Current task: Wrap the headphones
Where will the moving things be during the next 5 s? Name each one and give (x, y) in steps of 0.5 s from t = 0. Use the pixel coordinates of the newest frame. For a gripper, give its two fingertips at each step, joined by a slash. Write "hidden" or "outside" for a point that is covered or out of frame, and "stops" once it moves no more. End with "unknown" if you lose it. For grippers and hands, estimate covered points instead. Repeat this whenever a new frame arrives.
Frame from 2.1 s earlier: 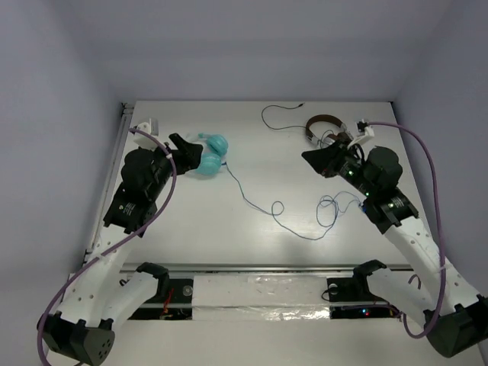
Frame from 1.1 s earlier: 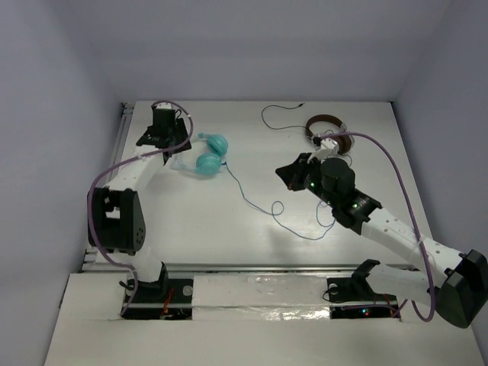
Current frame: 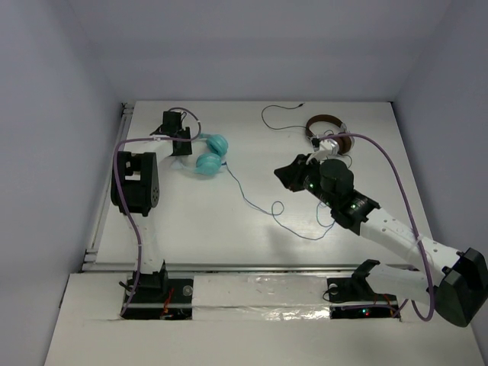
teal cat-ear headphones with blue cable: (205, 155) (210, 144) (217, 118) (218, 110) (219, 91) (217, 75) (214, 69) (211, 85) (207, 119) (226, 135) (246, 163)
robot's left gripper: (178, 154)/(187, 154) (185, 150)/(188, 150) (187, 121)/(190, 121) (187, 112)/(190, 111) (186, 92)/(189, 91) (182, 77)/(185, 76) (179, 71)/(182, 70) (177, 74)/(179, 73) (180, 131)/(182, 129) (196, 144)/(199, 143) (216, 165)/(218, 164)
robot's right gripper: (275, 170)/(277, 170) (271, 170)/(282, 169) (256, 182)/(272, 177) (254, 179)/(267, 174) (257, 175)/(268, 172) (259, 176)/(269, 174) (262, 181)/(266, 181) (260, 190)/(260, 190) (243, 207)/(243, 207) (232, 212)/(232, 212) (252, 180)/(252, 180)

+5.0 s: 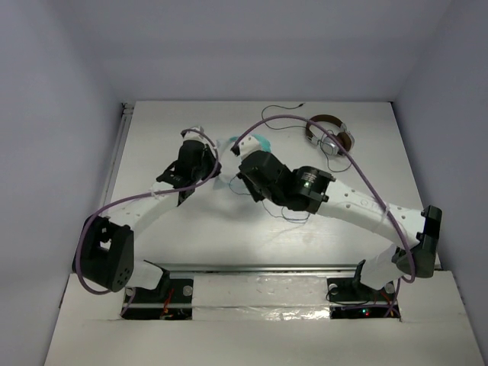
teal cat-ear headphones with blue cable: (246, 163) (256, 181) (256, 185) (258, 187) (257, 184) (250, 160) (242, 129) (232, 95) (224, 92) (224, 106) (247, 157)
robot's left gripper: (216, 165)/(219, 164) (229, 178)/(232, 178) (225, 173)/(227, 174) (233, 178)/(236, 179) (233, 168)/(236, 169) (218, 142)/(221, 142) (211, 121)/(214, 122) (198, 90)/(201, 90) (194, 88)/(197, 88) (189, 120)/(192, 118) (214, 164)/(217, 164)
robot's right gripper: (252, 180)/(252, 180) (275, 149)/(275, 149) (283, 154)/(283, 154) (292, 146)/(292, 146) (285, 159)/(285, 159) (265, 165)/(266, 165) (252, 178)/(257, 175) (251, 193)/(257, 191) (250, 204)/(250, 204) (237, 225)/(237, 225) (242, 197)/(242, 197)

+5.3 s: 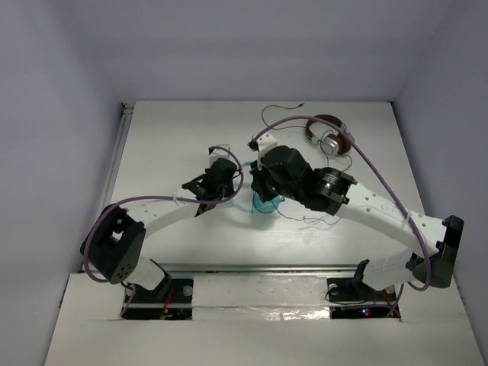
teal cat-ear headphones with blue cable: (260, 188) (262, 202) (265, 211) (262, 197) (257, 169) (254, 147) (254, 133) (255, 121) (253, 116) (251, 110) (251, 104)
robot's left gripper: (226, 184)/(229, 184) (228, 195)/(231, 195) (236, 200)/(238, 201) (236, 187)/(239, 188) (230, 154)/(233, 155) (223, 132)/(226, 133) (222, 123)/(225, 124) (221, 111)/(224, 111) (218, 106)/(221, 106) (214, 101)/(217, 101) (211, 96)/(215, 96)
robot's right gripper: (253, 184)/(253, 184) (270, 163)/(270, 163) (278, 153)/(279, 153) (276, 161)/(278, 161) (273, 168)/(281, 167) (279, 176)/(282, 176) (294, 170)/(305, 172) (293, 178)/(306, 182) (288, 181)/(296, 183) (291, 168)/(308, 171) (282, 181)/(295, 183)

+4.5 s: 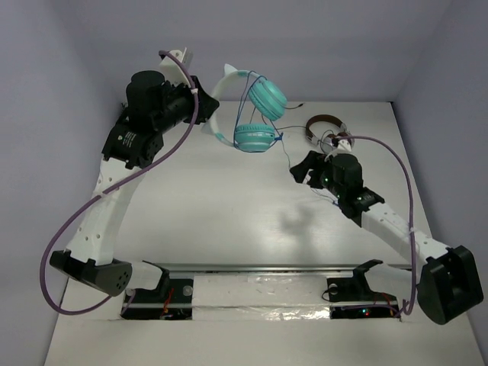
teal cat-ear headphones with blue cable: (251, 111) (251, 104) (252, 97) (249, 85) (227, 91) (231, 127) (242, 170) (250, 194) (259, 208) (264, 211) (262, 205)
robot's left gripper: (214, 101)/(217, 101) (212, 96)/(215, 97) (214, 89)/(217, 89) (215, 83)/(218, 83) (195, 96)/(198, 95) (190, 130)/(193, 128) (214, 173)/(217, 173) (207, 201)/(210, 201) (222, 211)/(224, 212) (233, 198)/(236, 199) (230, 188)/(233, 189)
robot's right gripper: (292, 168)/(308, 172) (283, 180)/(296, 182) (281, 188)/(286, 189) (276, 192)/(276, 192) (260, 214)/(260, 214) (236, 220)/(236, 220) (248, 189)/(248, 189) (265, 173)/(265, 173) (277, 153)/(277, 153) (288, 156)/(288, 156) (283, 166)/(283, 166)

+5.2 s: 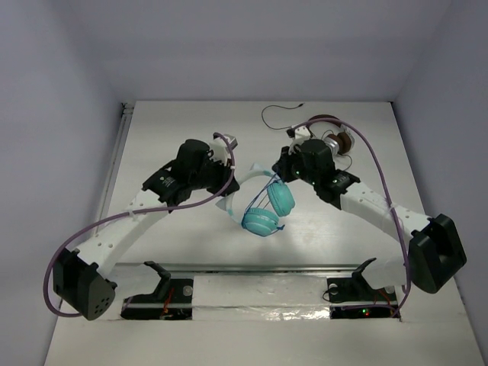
teal cat-ear headphones with blue cable: (261, 203) (258, 184) (257, 163) (257, 149) (258, 148) (260, 147) (260, 146) (261, 146) (260, 146) (260, 145) (261, 139)
robot's left gripper: (236, 185)/(238, 186) (231, 150)/(234, 152) (226, 147)/(229, 148) (224, 134)/(227, 135) (225, 133)/(228, 134) (228, 133)/(231, 134) (229, 133)/(232, 134) (229, 133)/(232, 134) (229, 133)/(232, 134) (229, 133)/(232, 134) (229, 127)/(232, 127)
robot's right gripper: (273, 167)/(273, 167) (262, 176)/(268, 173) (267, 175)/(268, 175) (271, 182)/(277, 178) (270, 170)/(281, 165) (256, 172)/(263, 168) (259, 165)/(267, 160) (266, 168)/(273, 165) (263, 170)/(271, 166) (254, 167)/(260, 163) (257, 169)/(257, 169)

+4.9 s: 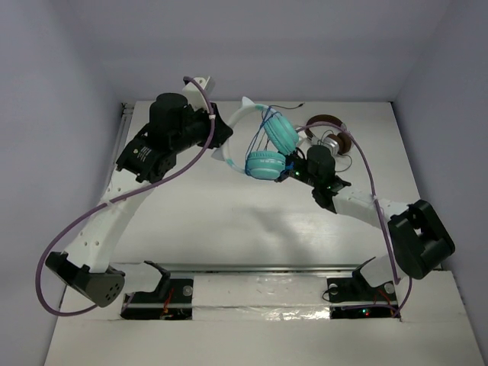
teal cat-ear headphones with blue cable: (262, 141) (258, 130) (256, 149) (257, 168) (257, 181) (259, 184) (261, 187) (263, 189) (265, 187) (263, 183) (263, 182)
robot's left gripper: (228, 129)/(231, 129) (224, 132)/(227, 132) (221, 156)/(224, 155) (226, 180)/(229, 180) (228, 191)/(231, 190) (229, 194)/(232, 194) (232, 195)/(235, 194) (235, 190)/(238, 190) (238, 189)/(241, 189) (235, 183)/(238, 182) (234, 182)/(237, 182)
robot's right gripper: (256, 166)/(256, 166) (256, 181)/(256, 181) (248, 191)/(248, 191) (248, 193)/(248, 193) (249, 191)/(249, 195) (247, 187)/(248, 193) (247, 185)/(252, 195) (243, 185)/(252, 196) (241, 184)/(254, 197) (240, 186)/(259, 196) (253, 193)/(255, 194)

